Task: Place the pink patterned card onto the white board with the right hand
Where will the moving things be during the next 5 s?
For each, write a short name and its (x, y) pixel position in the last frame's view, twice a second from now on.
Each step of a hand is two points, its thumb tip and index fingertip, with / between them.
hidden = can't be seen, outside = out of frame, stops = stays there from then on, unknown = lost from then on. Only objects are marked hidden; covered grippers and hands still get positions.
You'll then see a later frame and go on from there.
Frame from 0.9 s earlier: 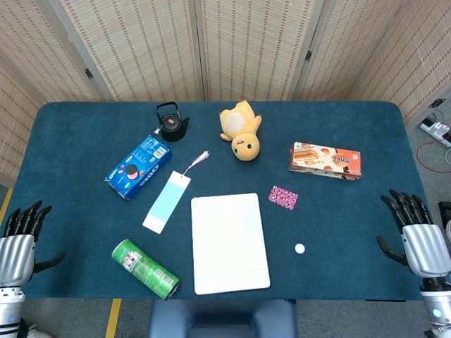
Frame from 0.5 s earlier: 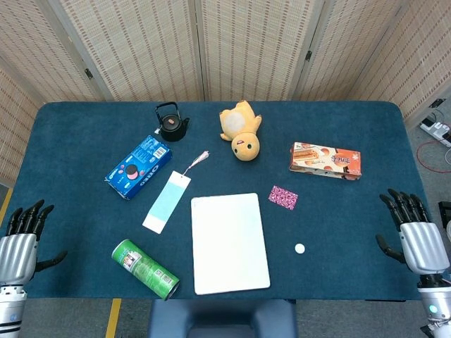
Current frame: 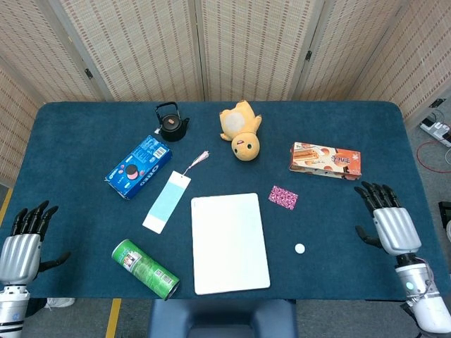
pink patterned card: (283, 197) (283, 197) (283, 197) (283, 197) (283, 199) (280, 203) (280, 204) stops
left robot hand: (70, 253)/(58, 206) (65, 256)/(52, 211) (65, 258)/(53, 213) (64, 258)/(52, 214) stops
right robot hand: (356, 226)/(354, 187) (316, 219)/(310, 183) (295, 212)/(288, 177) (283, 209)/(276, 176) (278, 211)/(271, 179) (278, 216)/(268, 184) (286, 215)/(276, 186) (285, 215)/(276, 189) (284, 215)/(276, 191) stops

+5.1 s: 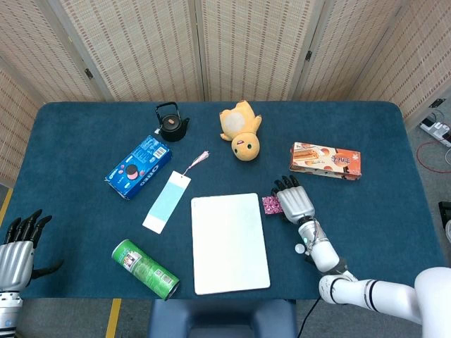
pink patterned card: (276, 204) (242, 223) (235, 232) stops
small white round magnet: (300, 249) (300, 249) (300, 249) hidden (300, 249) (300, 249) (300, 249) (299, 249) (283, 241) (251, 234) (240, 232)
right robot hand: (281, 215)/(272, 192) (250, 230)/(237, 210) (242, 239)/(221, 212) (270, 241)/(253, 217) (306, 254)/(294, 235) (307, 257)/(296, 240) (304, 255)/(294, 239) (302, 254)/(292, 238) (288, 247)/(276, 230) (254, 239)/(240, 222) (242, 239)/(228, 219)

